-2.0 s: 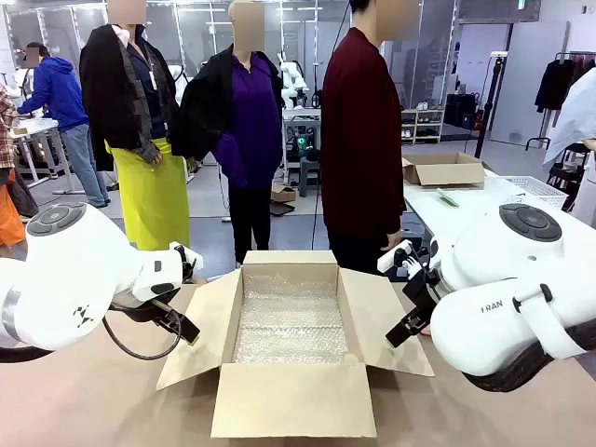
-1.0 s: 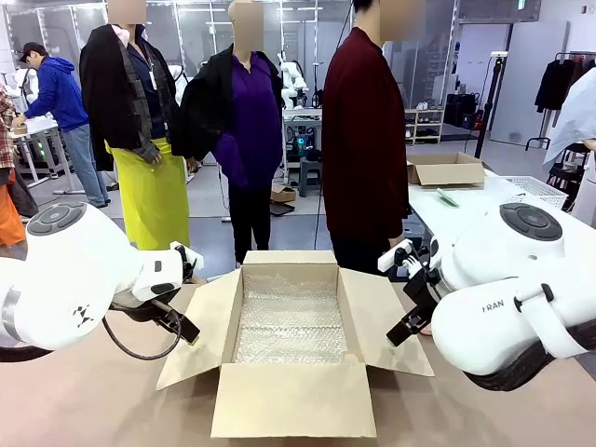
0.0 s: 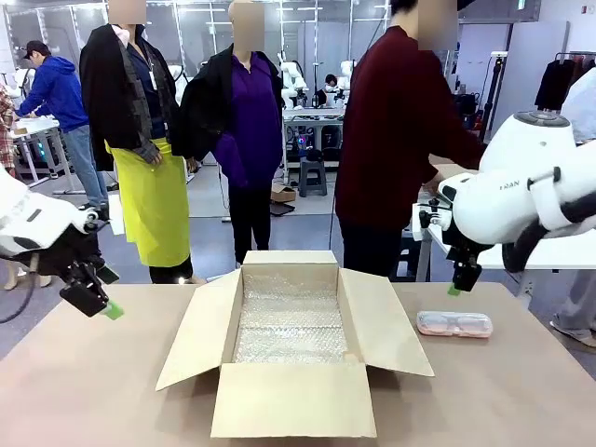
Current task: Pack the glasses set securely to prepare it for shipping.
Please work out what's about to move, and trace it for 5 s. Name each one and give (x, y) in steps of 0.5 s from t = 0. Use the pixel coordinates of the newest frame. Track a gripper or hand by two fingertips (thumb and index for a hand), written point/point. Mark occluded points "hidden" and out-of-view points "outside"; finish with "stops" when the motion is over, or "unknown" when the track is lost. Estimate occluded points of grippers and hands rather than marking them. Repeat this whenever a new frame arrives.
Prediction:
pink glasses case with clear lid: (454, 324) (454, 324) (454, 324) (454, 324) (454, 324) (454, 324) (454, 323) (453, 320) (454, 306) (456, 278) (457, 278)
hand on the left: outside outside outside (466, 175)/(464, 183) (456, 170)/(455, 180) (450, 169)/(450, 176) (448, 170)/(450, 174) (435, 175)/(437, 182) (429, 173)/(430, 182) stops
robot's left gripper: (119, 315)/(116, 283) (115, 304)/(112, 274) stops
robot's right gripper: (453, 261)/(453, 292) (468, 271)/(476, 300) (465, 268)/(473, 298) (461, 289)/(473, 317) (460, 305)/(470, 331) (455, 312)/(463, 338) (449, 314)/(457, 339) (450, 318)/(455, 336) (451, 307)/(456, 324) (451, 274)/(457, 290) (452, 278)/(458, 294)

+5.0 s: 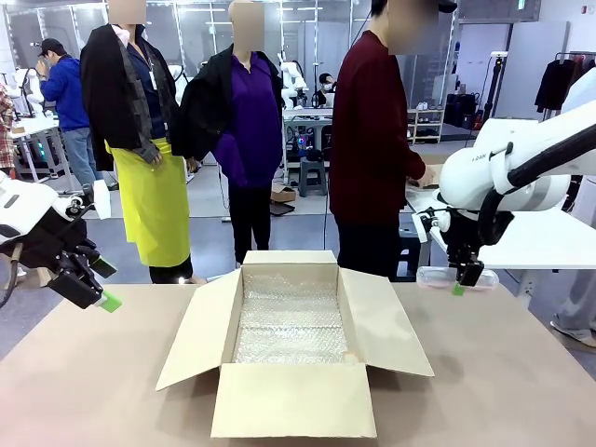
pink glasses case with clear lid: (457, 278) (432, 259) (374, 240) (318, 256) (291, 277) (288, 294) (291, 306) (292, 311) stops
green glasses case with clear lid: hidden hidden hidden (431, 202) (442, 228) (442, 282) (442, 310) (448, 315) stops
hand on the left: (431, 174)/(431, 183) outside (431, 183)/(433, 190) (432, 198)/(429, 208) (433, 222)/(431, 239) (438, 265)/(425, 283) (450, 294)/(423, 309) (455, 293)/(429, 309) (427, 262)/(431, 273) (391, 251)/(384, 258) (413, 237)/(404, 245)
hand on the right: outside outside (434, 176)/(438, 184) (439, 187)/(444, 199) outside outside outside outside outside outside outside
robot's right gripper: (452, 278)/(458, 294) (436, 265)/(444, 282) (368, 239)/(375, 255) (304, 258)/(308, 273) (290, 277)/(292, 292) (287, 293)/(287, 308) (292, 297)/(292, 314) (292, 292)/(292, 314) (293, 293)/(292, 315) (293, 293)/(292, 315) (293, 288)/(293, 309)

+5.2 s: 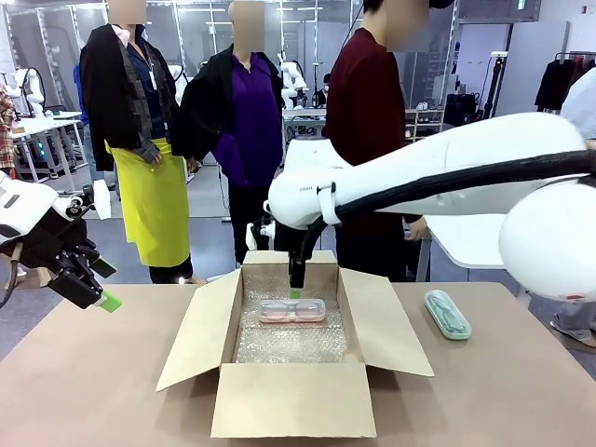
hand on the left: (422, 231)/(412, 239) (450, 238)/(441, 247) (479, 246)/(471, 254) (457, 223)/(456, 230) (450, 207)/(454, 214) (499, 222)/(503, 232) (527, 243)/(516, 247) outside outside outside outside
hand on the right: outside outside outside outside (429, 173)/(429, 184) outside outside outside outside outside (453, 169)/(465, 161)
robot's right gripper: (296, 274)/(295, 295) (322, 257)/(313, 278) (420, 244)/(391, 261) (510, 283)/(468, 289) (514, 287)/(471, 291) (492, 286)/(452, 287) (475, 298)/(438, 298) (470, 308)/(435, 309) (467, 312)/(432, 313) (462, 319)/(431, 320) (457, 320)/(434, 321)

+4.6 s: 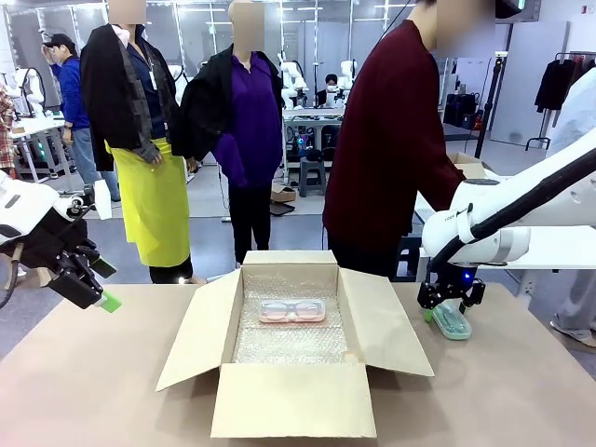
green glasses case with clear lid: (448, 315) (449, 315) (453, 296) (460, 282) (464, 272) (442, 263) (388, 253) (330, 262) (302, 281) (296, 306) (292, 323)
brown cardboard box: (443, 170) (443, 170) (443, 170) (444, 170) (448, 177) (458, 192) (468, 198) (468, 198) (468, 198) (468, 198) hidden
hand on the right: outside (453, 169)/(465, 161) (432, 165)/(436, 174) outside outside (418, 171)/(415, 181) outside outside outside outside outside
robot's right gripper: (461, 319)/(432, 320) (458, 319)/(434, 320) (460, 302)/(435, 303) (469, 275)/(443, 276) (471, 278)/(445, 278) (454, 266)/(430, 270) (396, 246)/(380, 260) (319, 253)/(320, 275) (299, 276)/(302, 297) (292, 303)/(295, 323) (291, 320)/(293, 341)

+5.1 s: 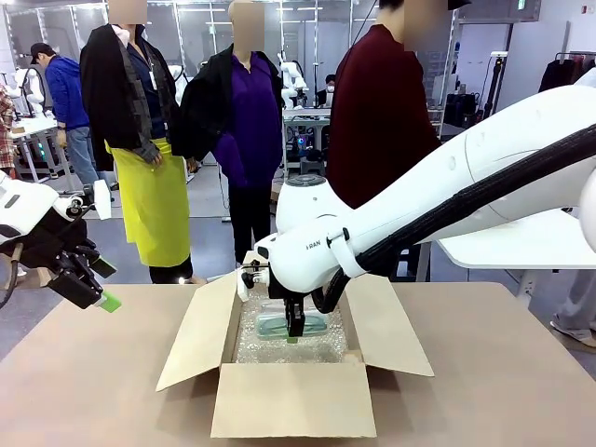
green glasses case with clear lid: (292, 325) (292, 337) stops
hand on the left: outside outside outside outside outside outside outside (460, 191)/(467, 198) (449, 187)/(456, 195) (457, 189)/(466, 200) (460, 193)/(469, 207)
robot's left gripper: (115, 306)/(112, 275) (115, 306)/(112, 275) (115, 306)/(112, 275) (115, 306)/(112, 275) (115, 306)/(112, 275) (115, 306)/(112, 275) (115, 306)/(112, 275) (115, 306)/(112, 275) (115, 306)/(112, 275) (115, 306)/(112, 275) (117, 278)/(118, 268)
robot's right gripper: (291, 319)/(293, 342) (292, 311)/(292, 340) (293, 308)/(292, 337) (292, 310)/(292, 339) (292, 310)/(292, 339) (294, 304)/(294, 333) (314, 276)/(311, 304) (391, 259)/(375, 283) (469, 265)/(444, 283) (481, 272)/(461, 290) (480, 271)/(458, 288)

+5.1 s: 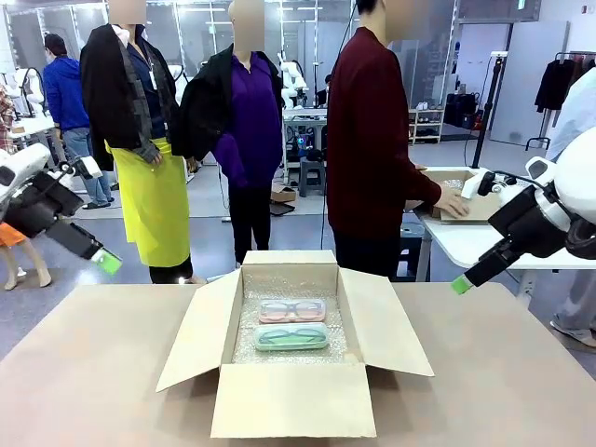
robot's left gripper: (118, 266)/(120, 264) (149, 277)/(149, 295) (156, 281)/(154, 299) (155, 277)/(151, 299) (167, 291)/(162, 314) (173, 297)/(169, 321) (183, 303)/(180, 328) (187, 303)/(187, 331) (192, 305)/(194, 334) (191, 299)/(194, 329) (198, 302)/(200, 326)

